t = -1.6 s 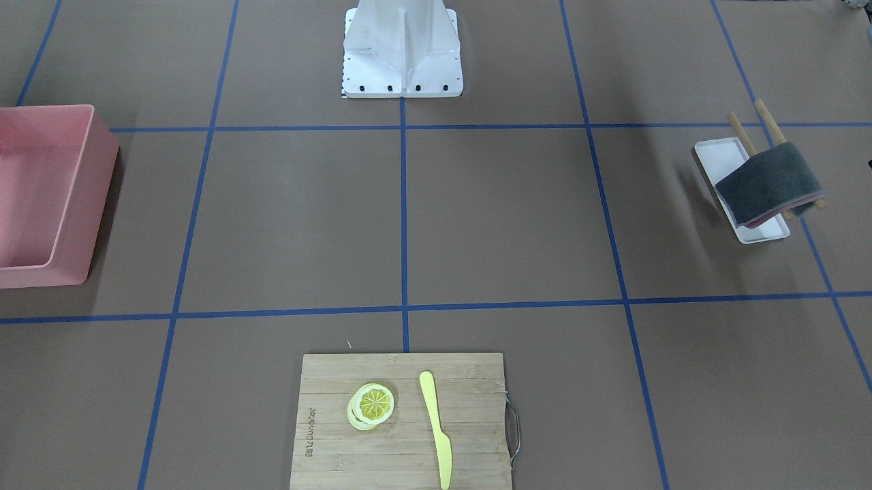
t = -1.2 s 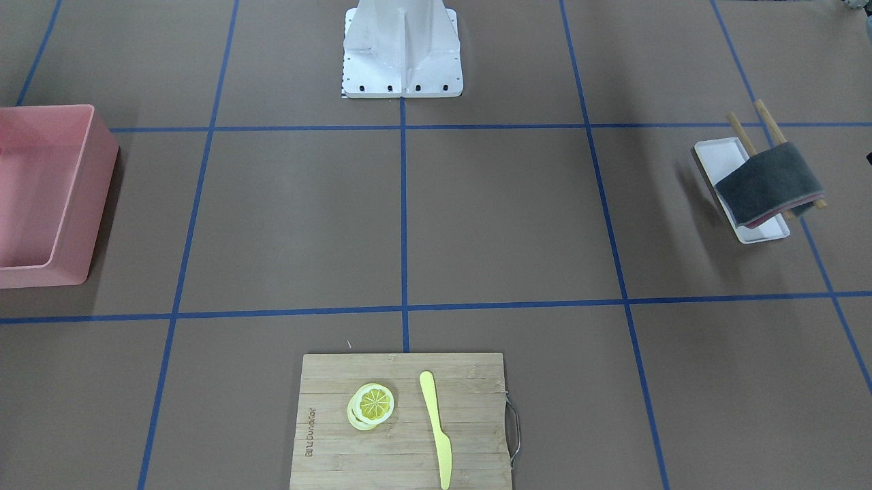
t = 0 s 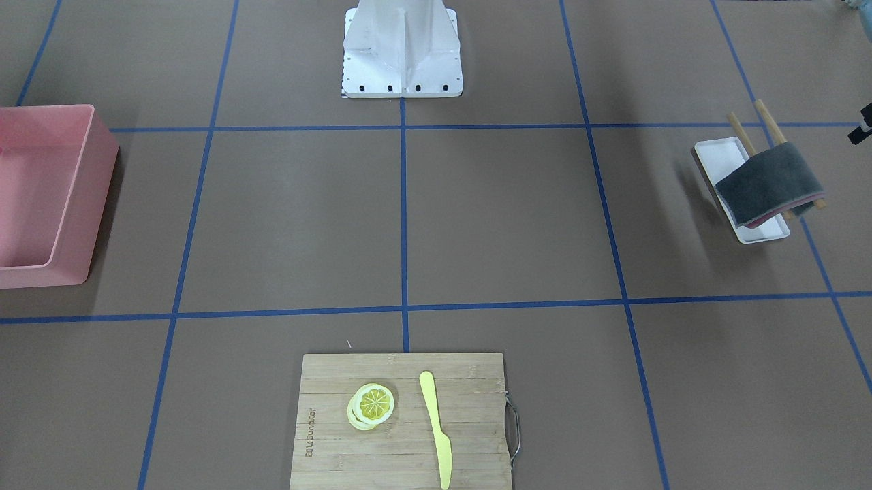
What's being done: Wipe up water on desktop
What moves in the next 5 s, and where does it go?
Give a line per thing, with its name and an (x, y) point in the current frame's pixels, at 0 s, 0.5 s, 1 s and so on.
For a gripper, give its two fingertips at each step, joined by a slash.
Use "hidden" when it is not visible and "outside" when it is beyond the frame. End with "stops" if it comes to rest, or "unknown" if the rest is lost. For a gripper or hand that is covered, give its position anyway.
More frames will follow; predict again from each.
dark grey cloth: (770, 184) (770, 184) (770, 184) (770, 184) (770, 184) (770, 184) (770, 183) (769, 182) (771, 180) (754, 169) (650, 174)
robot's left gripper: outside/(854, 141) outside/(851, 140) (863, 150)/(828, 149) (835, 158)/(800, 160) (816, 162)/(787, 165) (804, 165)/(791, 166) (803, 163)/(791, 164) (801, 162)/(795, 162) (797, 159)/(796, 159) (779, 144)/(779, 144) (660, 143)/(659, 144)
robot's right gripper: outside outside outside outside outside outside outside outside outside outside (50, 174)/outside

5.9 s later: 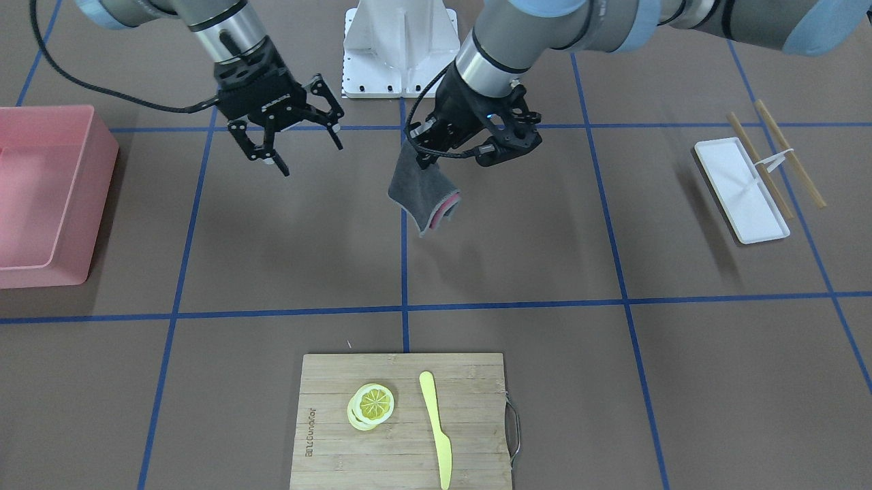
dark grey cloth: (424, 191) (391, 189) (380, 182) (373, 175) (374, 169) (375, 163) (362, 167) (346, 173) (331, 179) (318, 182) (305, 185)
robot's left gripper: (424, 161)/(423, 162) (388, 162)/(387, 162) (377, 156)/(375, 156) (369, 148)/(368, 148) (365, 139)/(364, 139) (365, 138)/(363, 138) (374, 141)/(360, 145) (470, 148)/(431, 162) (548, 156)/(512, 170) (670, 191)/(631, 201) (800, 196)/(752, 201)
robot's right gripper: (338, 147)/(289, 171) (375, 132)/(333, 156) (383, 131)/(348, 151) (384, 130)/(350, 149) (382, 133)/(350, 150) (367, 132)/(362, 135) (366, 126)/(364, 127) (368, 132)/(366, 133) (330, 156)/(328, 157) (229, 174)/(227, 174) (294, 168)/(292, 168)

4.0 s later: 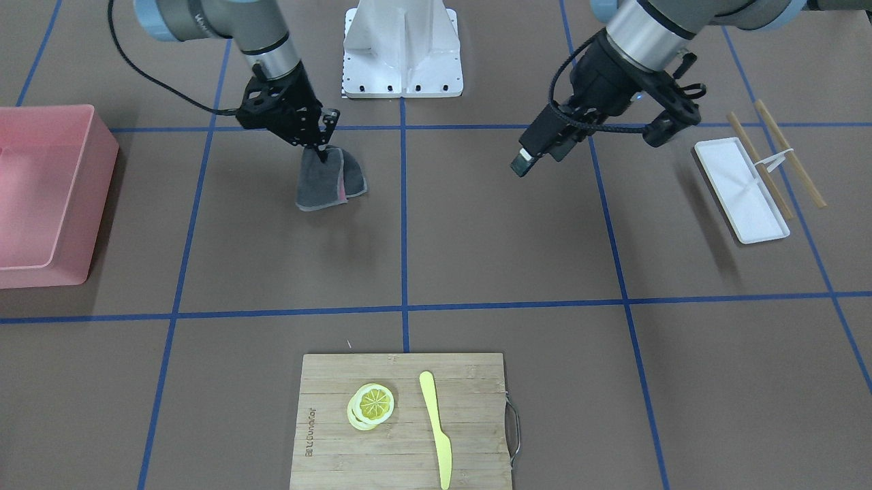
dark grey cloth: (330, 180) (317, 182) (304, 185) (268, 188) (233, 192) (290, 189) (350, 185) (299, 187) (266, 189) (306, 188) (347, 187)
robot's left gripper: (553, 158)/(517, 171) (678, 192)/(639, 202) (804, 196)/(755, 200) (866, 187)/(809, 187) outside/(825, 183) stops
robot's right gripper: (324, 158)/(322, 158) (227, 174)/(225, 174) (301, 167)/(299, 167) (357, 159)/(355, 159) (232, 172)/(230, 172) (228, 172)/(225, 172) (351, 163)/(349, 163) (346, 164)/(344, 164) (232, 172)/(230, 172) (267, 170)/(265, 170) (373, 164)/(371, 164)

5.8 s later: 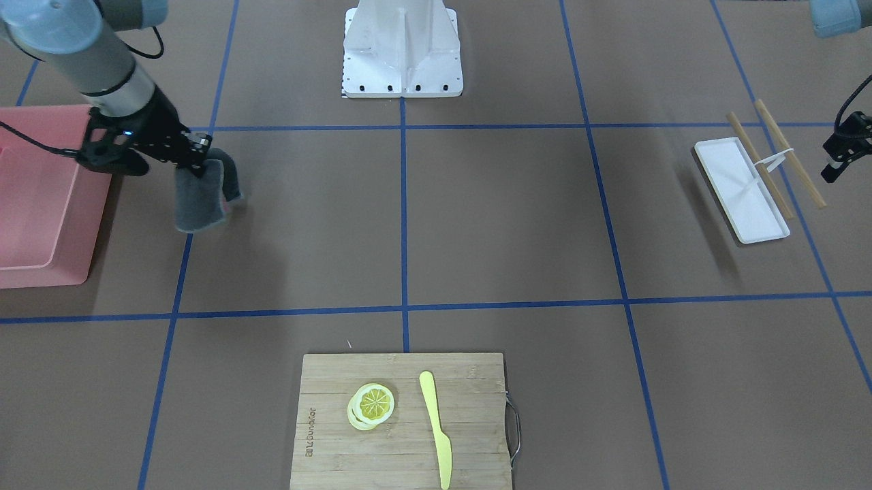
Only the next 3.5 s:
dark grey cloth: (206, 191) hidden hidden hidden (8, 220) stops
robot's left gripper: outside/(828, 180) outside/(830, 179) outside/(830, 179) outside/(839, 173) outside outside stops
robot's right gripper: (208, 171)/(205, 170) (14, 158)/(11, 158) outside outside outside stops

